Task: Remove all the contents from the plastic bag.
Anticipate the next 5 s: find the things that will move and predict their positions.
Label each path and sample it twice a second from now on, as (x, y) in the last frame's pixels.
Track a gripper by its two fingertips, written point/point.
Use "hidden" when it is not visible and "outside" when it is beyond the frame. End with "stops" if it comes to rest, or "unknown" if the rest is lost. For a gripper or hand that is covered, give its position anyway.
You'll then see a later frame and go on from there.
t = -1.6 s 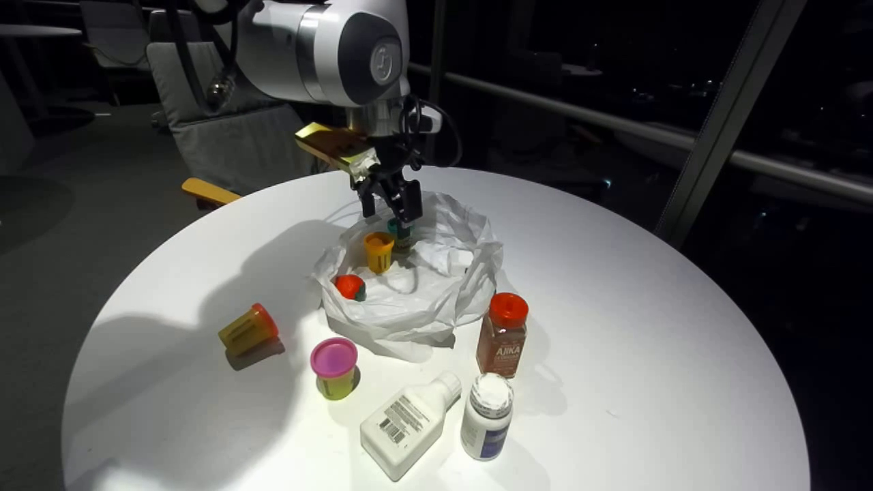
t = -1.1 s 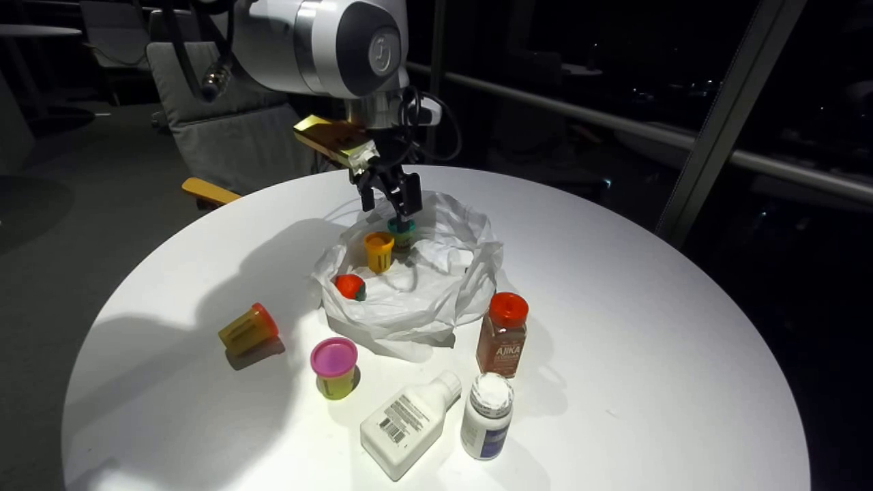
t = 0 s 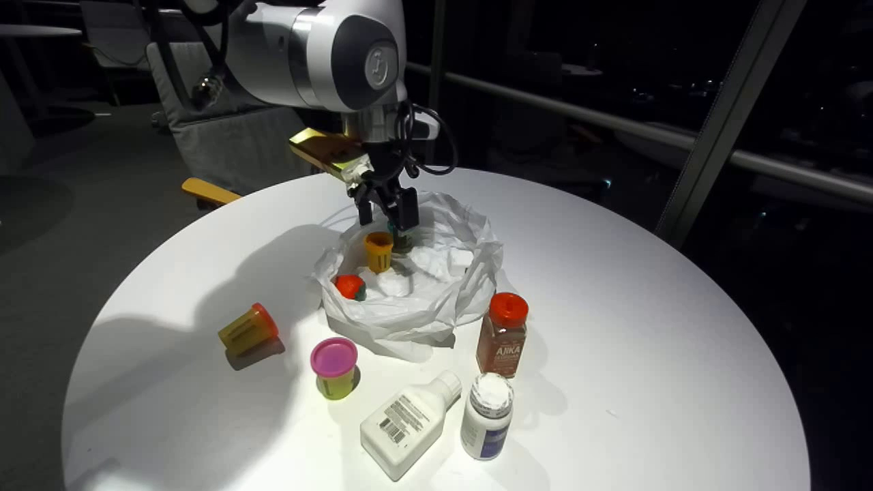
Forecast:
small yellow tub with orange lid: (379, 251) (378, 251) (378, 251) (378, 251) (377, 252) (360, 238) (310, 202) (295, 237) (308, 255) stops
gripper: (400, 245)/(368, 225) (394, 259)/(364, 237) (397, 253)/(369, 232) (398, 257)/(370, 236) (390, 261)/(376, 248) (375, 248)/(361, 236) (327, 207)/(310, 199) (313, 244)/(295, 237) (328, 251)/(301, 241) (344, 210)/(312, 197) (407, 233)/(379, 216)

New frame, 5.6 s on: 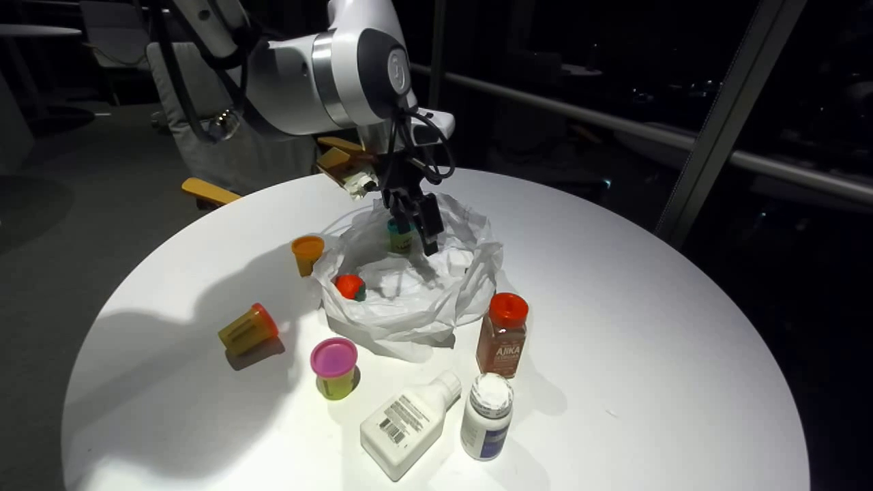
small tub with teal lid: (400, 235) (393, 231) (394, 230) (394, 230) (395, 230) (395, 229) (391, 229) (392, 221) (394, 210) (401, 221) (413, 252)
gripper: (432, 252)/(406, 234) (409, 250)/(382, 235) (405, 244)/(377, 230) (404, 228)/(375, 213) (411, 234)/(382, 219) (422, 228)/(393, 211) (402, 237)/(376, 219) (403, 242)/(390, 231) (405, 218)/(394, 208) (406, 235)/(396, 223) (423, 265)/(412, 251)

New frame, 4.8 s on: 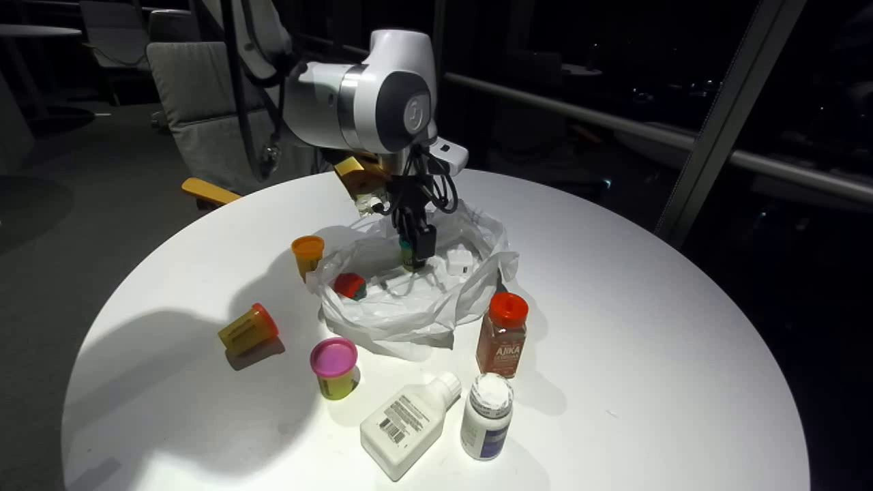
small tub with teal lid: (412, 254) (415, 250) (415, 250) (415, 250) (415, 250) (415, 250) (411, 246) (382, 219) (353, 191) (334, 182) (333, 210)
gripper: (419, 269)/(409, 256) (424, 260)/(406, 238) (416, 259)/(397, 234) (426, 254)/(408, 228) (429, 256)/(411, 229) (425, 251)/(406, 223) (414, 256)/(404, 240) (419, 252)/(409, 237) (368, 184)/(355, 173) (332, 190)/(319, 179) (333, 220)/(318, 207)

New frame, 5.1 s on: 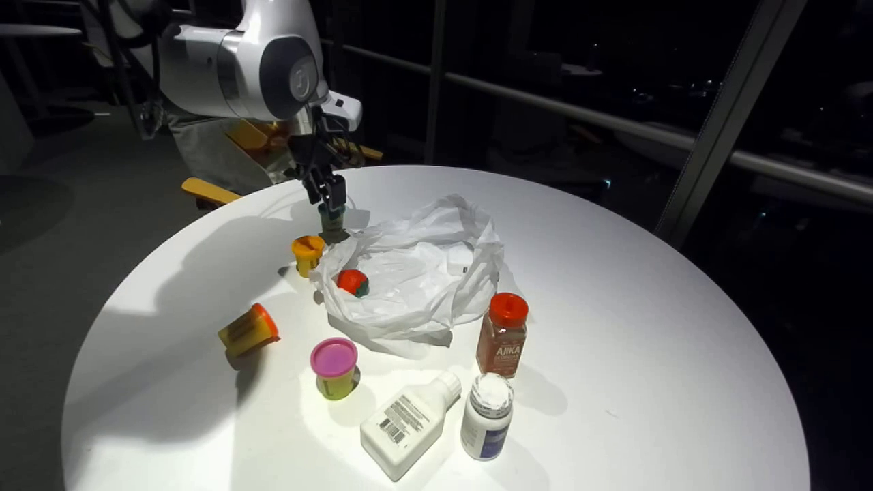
small white charger block: (460, 256) (460, 256) (460, 256) (460, 256) (460, 256) (460, 257) (460, 258) (457, 257) (422, 230) (360, 220) (293, 229)
gripper: (335, 217)/(317, 202) (368, 199)/(341, 181) (445, 228)/(406, 222) (463, 243)/(415, 244) (481, 255)/(432, 254) (481, 262)/(437, 258) (477, 265)/(442, 262) (473, 265)/(447, 263) (452, 235)/(426, 233) (353, 202)/(326, 202) (302, 228)/(276, 226)

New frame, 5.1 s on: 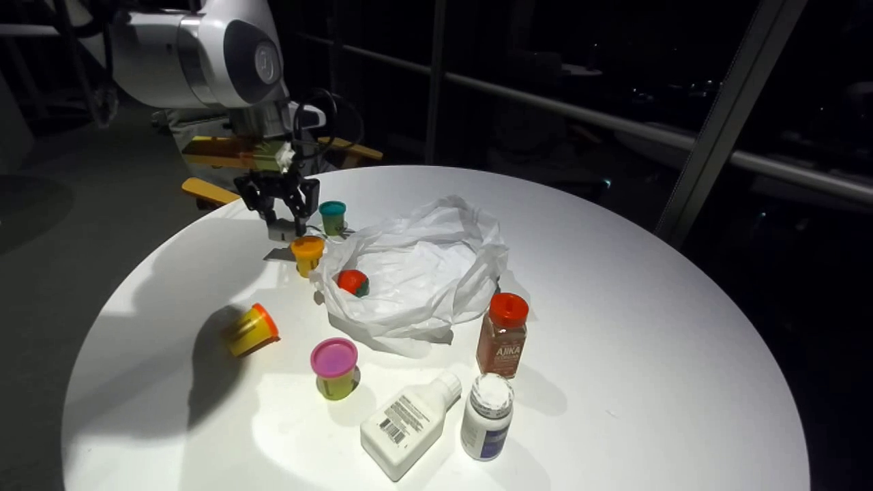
red toy strawberry: (353, 282) (353, 282) (353, 282) (353, 282) (352, 282) (350, 282) (346, 284) (348, 284) (348, 285) (349, 287) (366, 261)
gripper: (302, 233)/(276, 230) (324, 229)/(287, 225) (398, 222)/(357, 216) (428, 273)/(389, 258) (398, 285)/(358, 268) (361, 277)/(320, 261) (363, 288)/(326, 267) (367, 286)/(330, 264) (363, 297)/(326, 274) (362, 302)/(339, 286) (377, 277)/(357, 263)

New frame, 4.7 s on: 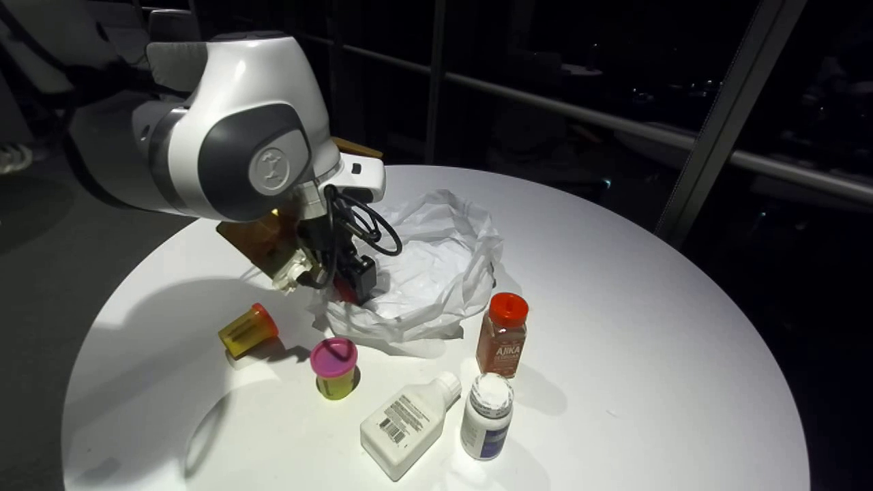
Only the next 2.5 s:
red toy strawberry: (349, 288) (349, 249) (289, 233) (253, 248) (263, 278) (276, 284)
gripper: (361, 300)/(341, 285) (393, 236)/(374, 224) (318, 209)/(298, 202) (259, 267)/(240, 255) (284, 287)/(256, 271) (306, 197)/(263, 193)

